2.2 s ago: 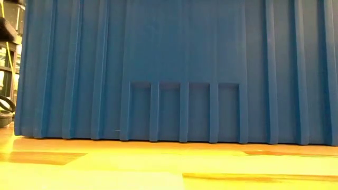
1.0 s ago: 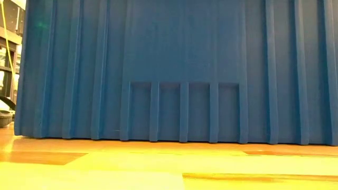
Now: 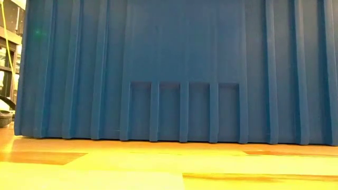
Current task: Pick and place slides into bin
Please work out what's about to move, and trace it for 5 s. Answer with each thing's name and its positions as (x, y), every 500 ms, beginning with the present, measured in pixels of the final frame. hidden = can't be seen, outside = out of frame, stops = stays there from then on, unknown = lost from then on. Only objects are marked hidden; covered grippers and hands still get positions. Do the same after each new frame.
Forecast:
blue plastic bin: (184, 66) (184, 66) (184, 66) (183, 66) (183, 66) (177, 66) (172, 66) stops

